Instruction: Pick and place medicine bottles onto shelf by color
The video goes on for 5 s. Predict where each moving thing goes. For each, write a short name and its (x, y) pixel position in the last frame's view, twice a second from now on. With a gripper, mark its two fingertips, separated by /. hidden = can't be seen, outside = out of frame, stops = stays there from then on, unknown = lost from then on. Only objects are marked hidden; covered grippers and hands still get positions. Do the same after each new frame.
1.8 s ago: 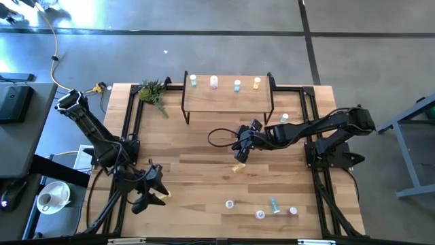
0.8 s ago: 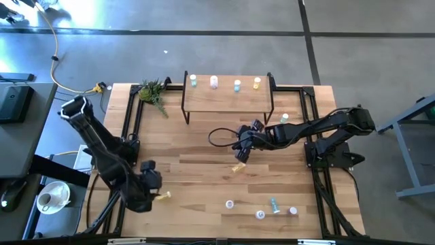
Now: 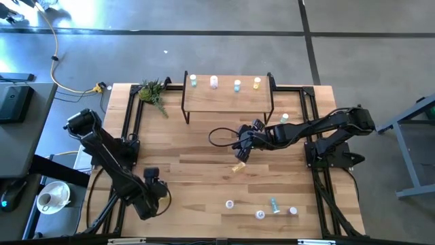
yellow medicine bottle: (163, 196) hidden hidden hidden hidden hidden (198, 181) (211, 173) (220, 169) (224, 169) (228, 169)
robot's left gripper: (160, 188)/(160, 197) (164, 192)/(164, 201) (161, 193)/(161, 202) (162, 193)/(162, 200) (164, 194)/(163, 197) (179, 183)/(178, 186) (198, 177)/(196, 180) (211, 168)/(210, 172) (221, 166)/(220, 170) stops
robot's right gripper: (235, 143)/(240, 135) (236, 143)/(240, 135) (236, 143)/(240, 135) (236, 143)/(240, 135) (234, 143)/(238, 135) (229, 149)/(232, 140) (225, 155)/(228, 145) (228, 167)/(228, 156) (226, 177)/(225, 166) stops

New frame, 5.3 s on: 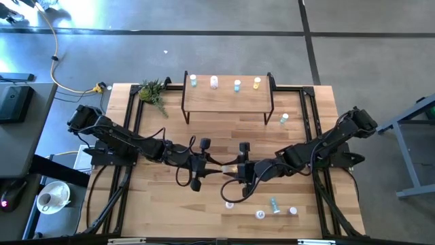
yellow medicine bottle: (229, 169) (229, 169) (229, 166) (227, 158) (235, 136) (252, 101) hidden hidden hidden hidden hidden
robot's left gripper: (224, 167)/(223, 171) (224, 166)/(222, 172) (221, 156)/(219, 166) (209, 154)/(208, 164) (207, 155)/(206, 164) (205, 150)/(204, 160) stops
robot's right gripper: (224, 172)/(224, 166) (224, 173)/(224, 166) (224, 169)/(224, 163) (225, 162)/(226, 156) (230, 139)/(232, 133) (245, 99)/(249, 94) (259, 82)/(263, 79) (258, 88)/(262, 85) (254, 94)/(258, 91) stops

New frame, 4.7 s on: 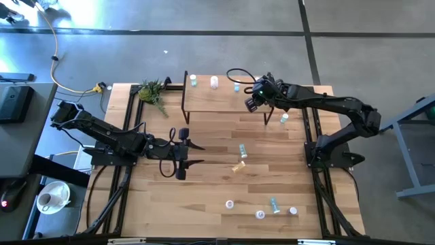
robot's left gripper: (205, 150)/(204, 160) (205, 150)/(204, 160) (205, 151)/(204, 160) (204, 151)/(204, 160) (204, 151)/(203, 161) (201, 157)/(199, 166) (192, 149)/(190, 159) (188, 147)/(187, 157) stops
robot's right gripper: (254, 94)/(258, 92) (254, 94)/(260, 90) (255, 92)/(262, 88) (262, 98)/(269, 93) (274, 108)/(282, 103) (286, 116)/(294, 112) (289, 124)/(297, 122) (288, 130)/(295, 128) (285, 132)/(292, 130) (279, 130)/(287, 128) (280, 127)/(289, 124)

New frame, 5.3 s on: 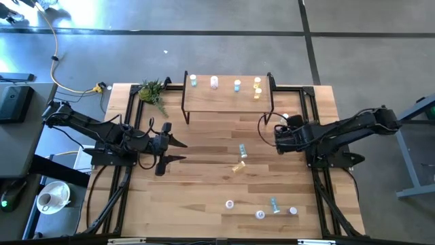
robot's right gripper: (285, 126)/(295, 124) (286, 129)/(296, 127) (282, 125)/(290, 124) (281, 122)/(289, 122) (282, 118)/(290, 118) (281, 117)/(290, 117) (281, 117)/(290, 117) (280, 116)/(287, 116) (281, 116)/(285, 116) (283, 117)/(287, 116) (281, 122)/(285, 122)

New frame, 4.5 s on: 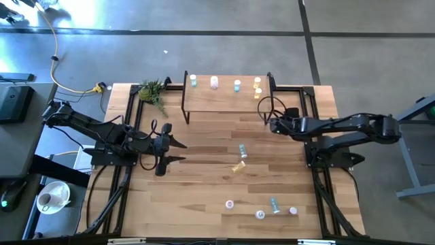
green medicine bottle: hidden hidden hidden (256, 132) (248, 131) (233, 137) (217, 146) (211, 151) (207, 149) stops
robot's left gripper: (187, 149)/(186, 158) (187, 149)/(186, 158) (187, 149)/(186, 158) (187, 147)/(186, 157) (188, 143)/(188, 155) (200, 146)/(201, 158) (206, 147)/(206, 158) (199, 151)/(199, 161) (200, 150)/(199, 161) (201, 149)/(199, 160) (206, 146)/(205, 157)
robot's right gripper: (283, 117)/(287, 116) (281, 122)/(285, 122) (271, 127)/(274, 126) (258, 130)/(260, 128) (251, 129)/(253, 127) (235, 136)/(237, 133) (218, 146)/(219, 142) (212, 151)/(213, 146) (207, 150)/(208, 145) stops

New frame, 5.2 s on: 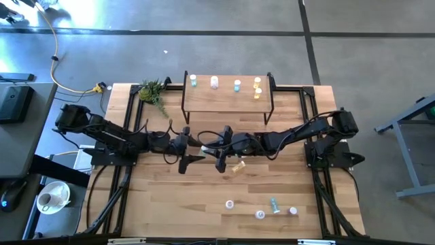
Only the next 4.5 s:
green medicine bottle: (204, 150) (204, 150) (204, 149) (200, 140) (196, 130) (194, 121) (191, 113) stops
robot's left gripper: (206, 147)/(205, 158) (205, 149)/(205, 155) (205, 150)/(205, 154) (203, 141)/(203, 145) (198, 129)/(199, 134) (195, 114)/(196, 118) stops
robot's right gripper: (204, 151)/(205, 146) (204, 151)/(205, 146) (204, 152)/(206, 143) (199, 136)/(202, 126) (196, 111)/(200, 100) (197, 90)/(200, 82) (186, 102)/(189, 94) (188, 110)/(191, 102) (189, 112)/(192, 103) (190, 110)/(191, 105)

